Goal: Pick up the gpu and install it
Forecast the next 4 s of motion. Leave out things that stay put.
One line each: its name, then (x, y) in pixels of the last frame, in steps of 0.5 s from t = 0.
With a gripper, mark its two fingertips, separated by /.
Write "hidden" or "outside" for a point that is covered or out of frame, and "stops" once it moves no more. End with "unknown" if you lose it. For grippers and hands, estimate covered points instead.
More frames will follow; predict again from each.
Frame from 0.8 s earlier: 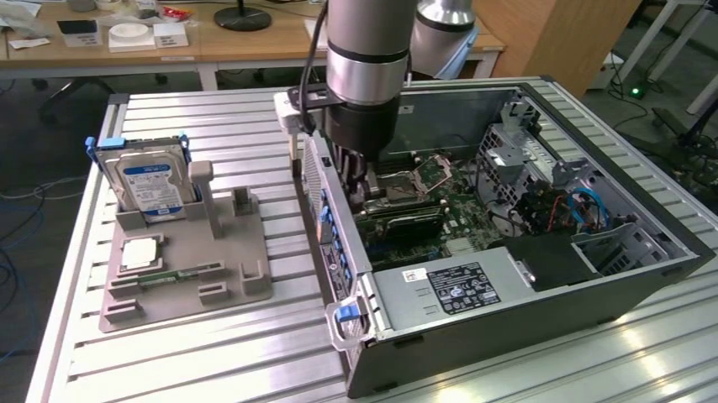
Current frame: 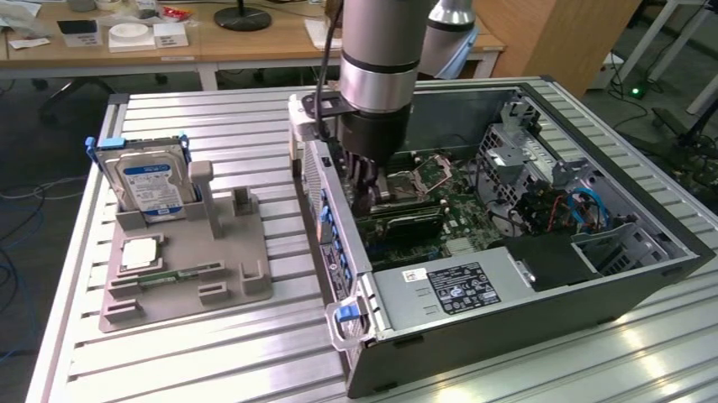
gripper: (360, 215)/(360, 215) (365, 216)/(365, 216) (365, 219)/(365, 219) (365, 221)/(365, 221) (364, 223)/(364, 223) (364, 221)/(364, 221) (366, 219)/(366, 219) (379, 217)/(379, 217) (391, 215)/(391, 215)

